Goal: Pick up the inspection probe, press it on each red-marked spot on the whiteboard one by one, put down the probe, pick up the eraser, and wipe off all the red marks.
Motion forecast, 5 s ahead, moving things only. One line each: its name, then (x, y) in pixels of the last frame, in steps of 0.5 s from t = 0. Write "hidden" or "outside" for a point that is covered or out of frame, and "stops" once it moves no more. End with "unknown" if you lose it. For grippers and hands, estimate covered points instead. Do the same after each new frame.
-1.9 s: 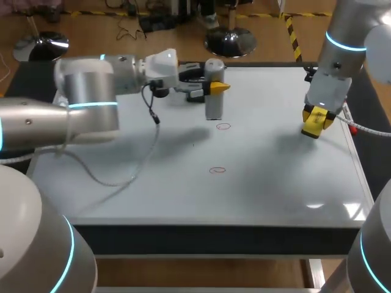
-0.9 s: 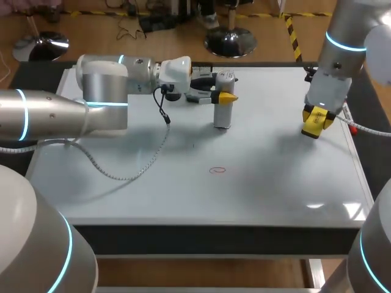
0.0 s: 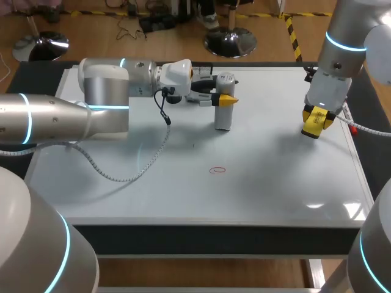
grey inspection probe: (224, 101) (225, 100) (226, 74) (229, 46) (233, 20) (234, 10) (234, 10) (235, 9) (235, 9) (235, 9) hidden
yellow whiteboard eraser: (315, 122) (315, 122) (315, 122) (315, 122) (315, 122) (311, 122) (302, 121) (293, 120) (258, 121) (230, 123) (225, 123)
robot's left gripper: (233, 89) (234, 86) (236, 68) (239, 32) (242, 4) outside stops
robot's right gripper: (317, 123) (317, 123) (317, 123) (317, 123) (317, 123) (317, 123) (317, 123) (302, 120) (256, 120) (221, 121) (212, 122)

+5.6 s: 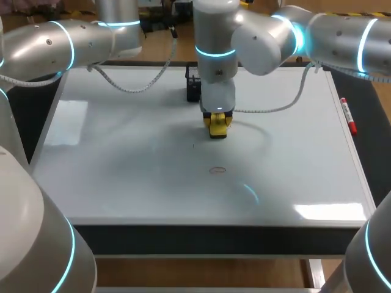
grey inspection probe: hidden hidden hidden (235, 9) (235, 9) (235, 9) (239, 13) (239, 35) (236, 67) (232, 99) (230, 120)
yellow whiteboard eraser: (218, 124) (234, 124) (254, 119) (282, 117) (297, 120) stops
robot's left gripper: outside outside outside outside outside outside outside (255, 16) (257, 54) (246, 86) (241, 116)
robot's right gripper: (219, 124) (237, 125) (252, 117) (285, 116) (301, 121) stops

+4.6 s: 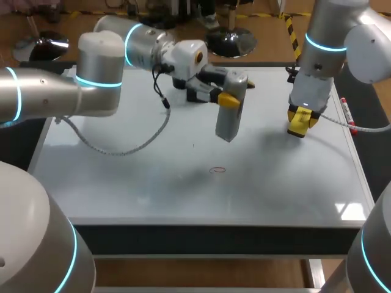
grey inspection probe: (232, 106) (230, 123) (228, 141) (224, 144) (222, 145) (221, 145) (219, 146) (218, 147) (218, 148) (214, 136) (189, 111)
robot's left gripper: (244, 92) (241, 119) (239, 130) (237, 134) (235, 134) (234, 135) (231, 137) (228, 140) (228, 140) (224, 129) (198, 103)

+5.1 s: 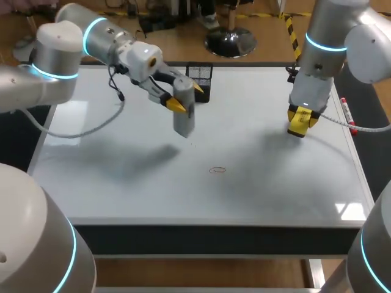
grey inspection probe: (184, 106) (156, 89) (141, 80) stops
yellow whiteboard eraser: (300, 121) (300, 121) (300, 121) (294, 125) (280, 132) (262, 142) (232, 162) (213, 165) (207, 167) (223, 163) (239, 155)
robot's left gripper: (192, 98) (161, 77) (146, 68) stops
robot's right gripper: (302, 122) (302, 122) (302, 122) (302, 122) (294, 127) (265, 142) (234, 161) (213, 165) (207, 167) (223, 163) (242, 159)

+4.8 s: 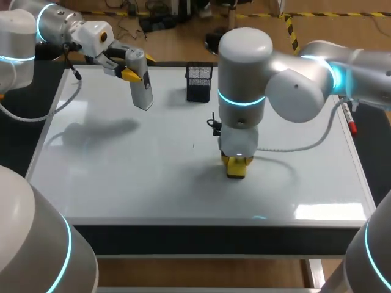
yellow whiteboard eraser: (236, 162) (245, 144) (248, 138) (250, 129) (247, 111) (244, 96) stops
robot's right gripper: (237, 162) (246, 146) (249, 138) (250, 132) (247, 108) (245, 94) (245, 94) (245, 97) (250, 95) (264, 89) (280, 80)

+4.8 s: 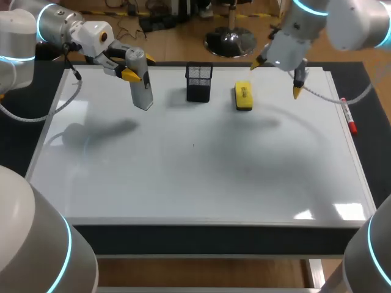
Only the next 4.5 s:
grey inspection probe: (139, 79) (139, 79) (139, 79) (139, 79) (142, 74) (153, 54) (166, 38) (183, 34) (194, 37) (198, 38)
robot's left gripper: (145, 67) (145, 67) (145, 67) (145, 67) (145, 67) (160, 39) (176, 22) (193, 19) (202, 23) (205, 24)
robot's right gripper: (274, 84) (286, 70) (291, 61) stops

